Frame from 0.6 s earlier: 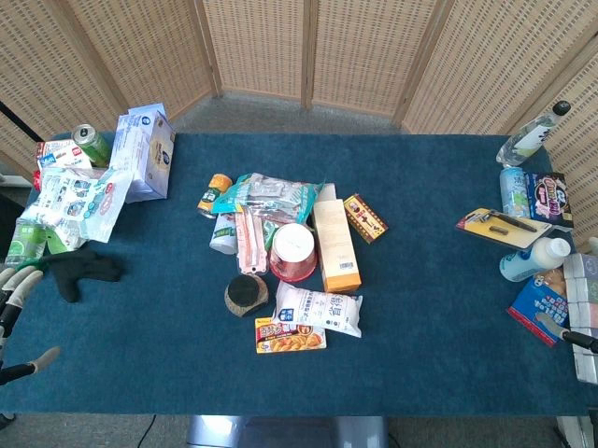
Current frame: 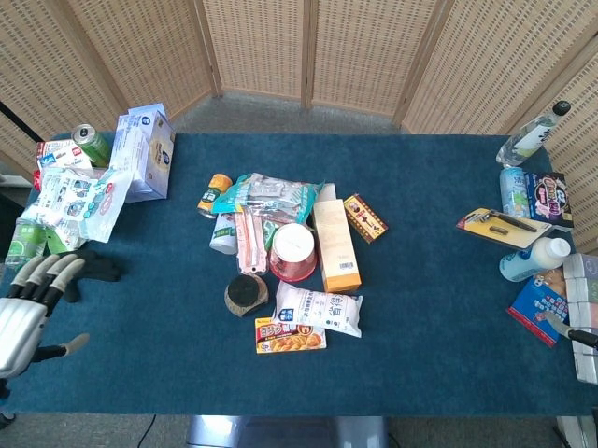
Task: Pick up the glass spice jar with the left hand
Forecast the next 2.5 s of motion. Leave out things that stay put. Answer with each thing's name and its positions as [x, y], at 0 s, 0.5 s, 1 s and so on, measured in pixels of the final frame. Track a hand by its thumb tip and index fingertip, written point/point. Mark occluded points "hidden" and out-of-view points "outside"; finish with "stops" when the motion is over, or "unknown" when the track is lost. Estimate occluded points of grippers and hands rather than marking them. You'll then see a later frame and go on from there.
glass spice jar with black lid: [247, 295] [247, 295] [247, 295] [249, 293] [251, 290] [248, 272]
left robot hand: [88, 336]/[82, 262] [178, 317]/[203, 254] [220, 320]/[247, 261] [235, 317]/[264, 262] [239, 312]/[263, 267] [235, 298]/[259, 246]

